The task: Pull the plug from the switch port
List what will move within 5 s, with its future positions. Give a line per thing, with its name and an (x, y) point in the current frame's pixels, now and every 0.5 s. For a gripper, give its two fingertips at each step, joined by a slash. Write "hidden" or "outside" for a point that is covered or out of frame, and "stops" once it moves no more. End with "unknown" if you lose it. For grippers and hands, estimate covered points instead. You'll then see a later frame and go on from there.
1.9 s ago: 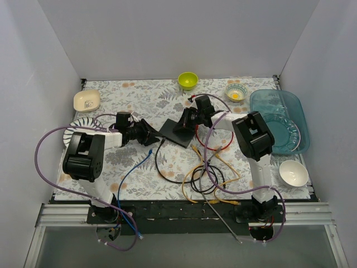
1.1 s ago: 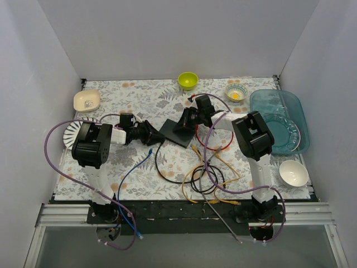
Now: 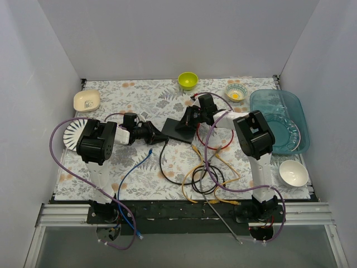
black coiled cable: (197, 176) (198, 176) (197, 178) (196, 177) (196, 177) (197, 176) (194, 194) (194, 195) (194, 195) (190, 197) (170, 191)
blue cable: (129, 194) (129, 194) (129, 194) (129, 194) (129, 194) (129, 194) (139, 194) (139, 193) (139, 193) (139, 193) (134, 202)
yellow cable: (210, 180) (210, 180) (210, 180) (210, 180) (210, 180) (210, 180) (205, 190) (205, 189) (205, 189) (203, 193) (185, 191)
grey cable: (215, 195) (215, 195) (215, 195) (215, 195) (215, 195) (217, 201) (220, 203) (220, 203) (220, 203) (217, 205) (180, 189)
robot's left gripper: (167, 139)/(168, 137) (168, 139)/(169, 138) (165, 146)/(166, 145) (159, 136)/(162, 133) (134, 153)/(137, 149) (142, 166)/(144, 164) (159, 170)/(161, 168) (157, 131)/(160, 129) (222, 185)/(224, 186) (219, 197)/(221, 198) (166, 168)/(167, 167)
robot's right gripper: (176, 128)/(176, 128) (169, 138)/(170, 138) (172, 142)/(172, 142) (180, 134)/(182, 134) (213, 145)/(216, 145) (212, 164)/(213, 164) (187, 185)/(187, 185) (203, 135)/(207, 135) (221, 129)/(225, 130) (223, 137)/(227, 138) (220, 143)/(224, 144)

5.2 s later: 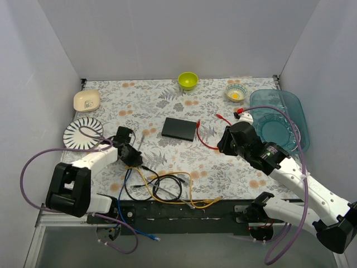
black coiled cable: (158, 186) (159, 185) (159, 185) (158, 185) (114, 177) (111, 177) stops
blue cable: (131, 208) (132, 213) (133, 214) (133, 214) (128, 215) stops
yellow cable: (173, 188) (172, 190) (170, 190) (165, 190) (138, 189) (136, 186) stops
grey cable: (157, 178) (149, 179) (146, 179) (146, 179) (107, 171) (104, 170) stops
red cable: (215, 133) (215, 133) (215, 133) (215, 133) (215, 133) (215, 133) (215, 133) (215, 133) (215, 135) (208, 152) (199, 165)
robot's left gripper: (140, 163)/(141, 162) (127, 137)/(128, 135) (194, 189)/(195, 190) (182, 187)/(183, 187) (125, 164)/(126, 163) (136, 137)/(138, 135) (145, 147)/(146, 145) (145, 148)/(146, 146) (146, 152)/(147, 150) (147, 154)/(148, 152) (142, 145)/(143, 144)
robot's right gripper: (218, 144)/(222, 145) (218, 146)/(222, 147) (216, 146)/(220, 147) (214, 148)/(218, 148) (220, 148)/(224, 149) (214, 141)/(221, 142) (208, 160)/(213, 159) (201, 152)/(211, 148) (206, 148)/(216, 146) (186, 163)/(188, 162) (176, 170)/(176, 170)

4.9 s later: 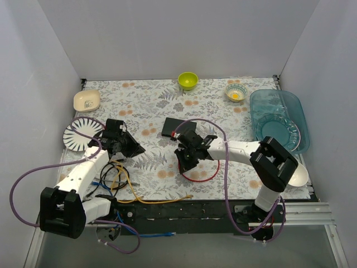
black network switch: (179, 129) (179, 129) (179, 129) (179, 129) (179, 129) (179, 129) (179, 129) (179, 129) (179, 129) (180, 131) (185, 142)
red cable: (199, 165) (199, 165) (199, 165) (197, 164) (194, 164) (163, 177) (131, 191) stops
robot's left gripper: (143, 151)/(144, 149) (146, 140)/(147, 138) (172, 154)/(182, 152) (170, 150)/(179, 147) (162, 147)/(171, 144) (149, 133)/(156, 129) (143, 126)/(150, 121) (153, 128)/(160, 123) (145, 125)/(146, 124) (164, 127)/(164, 127) (166, 147)/(167, 146)
robot's right gripper: (180, 172)/(180, 172) (168, 148)/(174, 146) (211, 151)/(220, 151) (216, 160)/(225, 160) (216, 151)/(216, 151) (166, 146)/(166, 146) (137, 172)/(143, 170) (185, 128)/(191, 129) (205, 141)/(205, 141) (197, 133)/(197, 133) (203, 144)/(203, 144)

